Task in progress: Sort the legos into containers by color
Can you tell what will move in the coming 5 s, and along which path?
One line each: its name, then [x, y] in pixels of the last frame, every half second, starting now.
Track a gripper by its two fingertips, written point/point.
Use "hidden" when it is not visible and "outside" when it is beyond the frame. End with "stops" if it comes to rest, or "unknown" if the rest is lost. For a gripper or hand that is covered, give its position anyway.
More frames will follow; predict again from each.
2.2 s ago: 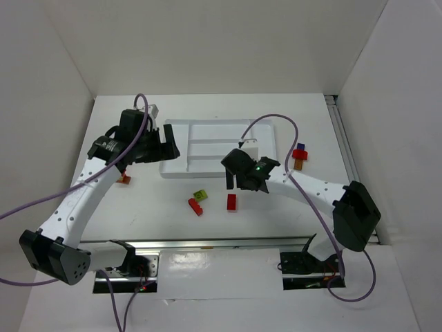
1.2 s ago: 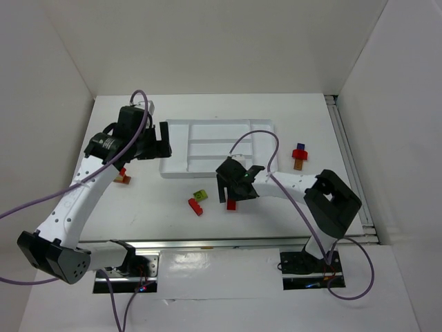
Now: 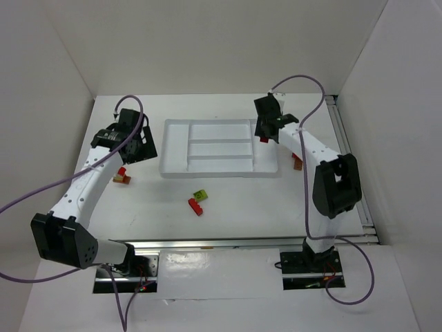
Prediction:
white brick: hidden [114, 169] [114, 169] [115, 169] [118, 169] [121, 168] [122, 167] [122, 167] [123, 163] [135, 136] [167, 121]
red rounded brick with printed face: [121, 172] [121, 172] [121, 172] [121, 171] [123, 170] [124, 169] [124, 169] [124, 169] [126, 165] [141, 136] [178, 122]
lime green brick: [119, 176] [119, 176] [119, 176] [120, 176] [123, 175] [125, 174] [126, 174] [126, 173] [128, 169] [146, 140] [186, 124]
small red brick: [122, 178] [122, 178] [122, 178] [122, 178] [125, 177] [127, 176] [128, 175] [128, 175] [129, 171] [149, 141] [192, 126]
brown flat brick: [122, 179] [122, 179] [122, 179] [123, 179] [126, 177] [128, 176] [128, 176] [129, 176] [130, 172] [151, 142] [197, 127]
robot's left gripper: [125, 162]/[149, 155] [110, 165]/[133, 155] [107, 168]/[128, 157] [105, 170]/[125, 159] [113, 172]/[127, 165] [115, 172]/[128, 165] [115, 167]/[125, 162] [114, 168]/[127, 161] [118, 166]/[125, 163] [126, 128]/[133, 124] [165, 123]/[169, 122]
robot's right gripper: [261, 133]/[270, 134] [255, 128]/[274, 131] [247, 124]/[268, 126] [249, 129]/[269, 132] [250, 131]/[268, 133] [248, 132]/[267, 134] [246, 135]/[264, 136] [244, 136]/[263, 137] [244, 136]/[263, 137] [239, 134]/[257, 135] [221, 120]/[234, 121]

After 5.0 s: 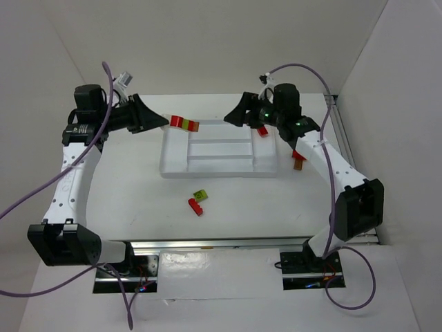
white brick: [166, 121] [175, 123] [176, 125] [176, 126] [176, 127] [176, 141] [172, 144] [173, 139] [177, 142] [177, 144] hidden
red rounded brick with printed face: [177, 122] [185, 124] [186, 125] [186, 126] [186, 127] [194, 142] [215, 144] [236, 144] [243, 149] [242, 151] [231, 155]
lime green brick: [185, 124] [194, 127] [194, 127] [194, 129] [194, 129] [203, 144] [225, 147] [245, 147] [253, 152] [252, 153] [241, 156]
small red brick: [191, 126] [199, 128] [199, 129] [199, 130] [199, 130] [208, 146] [230, 149] [250, 149] [258, 154] [257, 156] [247, 158]
robot's left gripper: [163, 122]/[167, 121] [173, 124]/[177, 123] [172, 126]/[178, 125] [173, 126]/[178, 126] [173, 127]/[178, 126] [173, 138]/[178, 137] [171, 148]/[177, 147] [167, 146]/[174, 144] [176, 134]/[183, 132] [167, 139]/[187, 135] [203, 137]/[218, 143]
robot's right gripper: [224, 119]/[238, 120] [207, 127]/[220, 127] [207, 128]/[221, 130] [198, 132]/[209, 134] [199, 134]/[202, 134] [205, 144]/[207, 144] [221, 157]/[224, 157] [254, 148]/[257, 148] [260, 158]/[263, 158] [260, 159]/[263, 159] [249, 162]/[252, 162]

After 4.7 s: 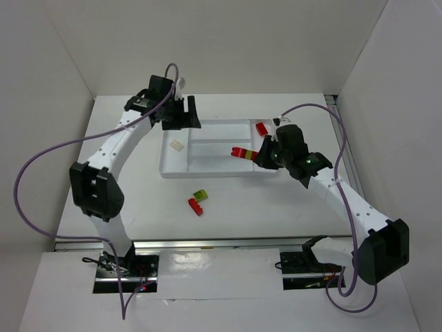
red rounded brick with printed face: [238, 152] [226, 157] [222, 166] [220, 171] [221, 168] [224, 147] [209, 128] [184, 122] [193, 130] [200, 131] [202, 131]
lime green brick: [249, 154] [236, 159] [231, 167] [228, 171] [229, 171] [230, 149] [214, 128] [190, 120] [200, 129] [209, 132] [212, 133]
small red brick: [254, 156] [241, 159] [236, 167] [233, 171] [234, 170] [234, 149] [217, 129] [193, 120] [205, 130] [215, 132] [218, 134]
brown flat brick: hidden hidden [238, 169] [237, 169] [237, 169] [251, 162] [245, 149] [222, 144] [226, 149] stops
robot's left gripper: [182, 129]/[200, 127] [208, 148]/[221, 163] [218, 150]/[227, 171] [218, 158]/[225, 177] [220, 164]/[223, 172] [218, 158]/[221, 166] [201, 126]/[207, 129] [178, 119]/[185, 120] [189, 127]/[195, 129] [202, 131]/[204, 132] [205, 130]/[206, 131]
robot's right gripper: [255, 159]/[258, 160] [242, 162]/[244, 162] [236, 172]/[238, 172] [235, 173]/[236, 173] [236, 171]/[238, 172] [256, 164]/[258, 165] [244, 151]/[247, 152] [219, 144]/[222, 145] [223, 138]/[230, 139] [232, 140]/[243, 137] [225, 142]/[230, 135]

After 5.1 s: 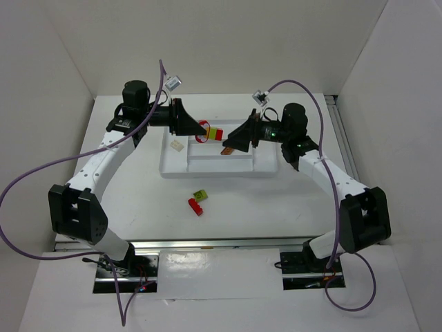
red rounded brick with printed face: [202, 131] [202, 132] [200, 132] [196, 131] [203, 135] [206, 138] [207, 138] [209, 138] [209, 138] [207, 137] [202, 134]
small red brick: [219, 135] [220, 136] [218, 135] [240, 128] hidden [259, 141] stops
robot's left gripper: [205, 130]/[206, 132] [205, 131]/[206, 132] [203, 130]/[204, 132] [198, 130]/[199, 131] [204, 135]/[207, 135] [206, 138]/[209, 138] [209, 138]/[211, 139] [210, 138]/[212, 138] [210, 138]/[212, 139] [210, 136]/[211, 138] [204, 134]/[205, 135]
robot's right gripper: [223, 143]/[227, 136] [216, 138]/[218, 133] [215, 137]/[217, 135] [236, 131]/[241, 130] [254, 143]/[261, 145] [255, 139]/[268, 142] [233, 129]/[246, 125] [219, 147]/[222, 140] [214, 146]/[215, 142] [214, 143]/[214, 141] [215, 143]/[217, 141]

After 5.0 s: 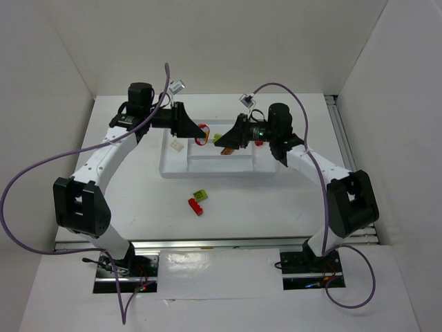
red rounded brick with printed face: [202, 134] [194, 138] [193, 142] [225, 143] [258, 145] [261, 151] stops
lime green brick: [218, 138] hidden hidden [240, 127] hidden hidden [240, 127] stops
long red studded brick: [195, 207] [195, 207] [195, 207] [195, 207] [195, 207] [195, 207] [195, 207] [195, 207] [197, 206] [196, 205] [206, 192]
robot's left gripper: [204, 134]/[205, 135] [194, 138]/[198, 137] [193, 142]/[198, 142] [221, 144]/[226, 143] [257, 145]/[262, 144] [253, 143]/[268, 142] [197, 170]/[218, 172] [185, 212]/[202, 209] [197, 207]/[204, 205] [190, 209]/[204, 205] [189, 208]/[198, 205]
robot's right gripper: [215, 143]/[217, 141] [223, 124]/[229, 125] [224, 133]/[237, 134] [261, 121]/[280, 126] [301, 143]/[320, 155] [307, 148]/[327, 161] [281, 149]/[302, 158] [273, 150]/[294, 157] stops

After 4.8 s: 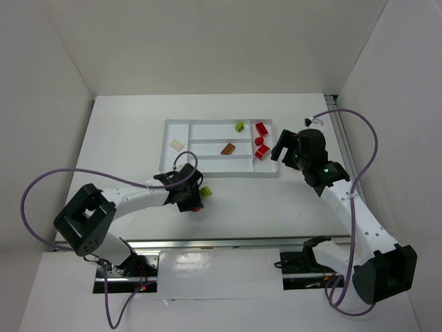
long red studded brick: [195, 204] [229, 168] [259, 149] [269, 158] [269, 163] stops
lime green square brick: [204, 193] [204, 193] [204, 193] [204, 193] hidden hidden hidden hidden hidden [216, 127] [220, 133]
robot's left gripper: [192, 209]/[201, 206] [200, 179]/[209, 178] [257, 157]/[265, 158] [258, 156]/[276, 157] [211, 173]/[232, 179] [194, 188]/[214, 198] [196, 189]/[213, 197] [202, 193]/[214, 199] [207, 181]/[214, 184] [211, 127]/[218, 127] [207, 130]/[222, 129]
robot's right gripper: [273, 151]/[294, 157] [277, 149]/[298, 156] [299, 141]/[320, 153] [299, 144]/[320, 156] [293, 146]/[314, 157] [286, 145]/[307, 155] [287, 145]/[308, 154] [287, 145]/[308, 154] [289, 145]/[310, 155] [290, 145]/[312, 156] [295, 148]/[316, 159]

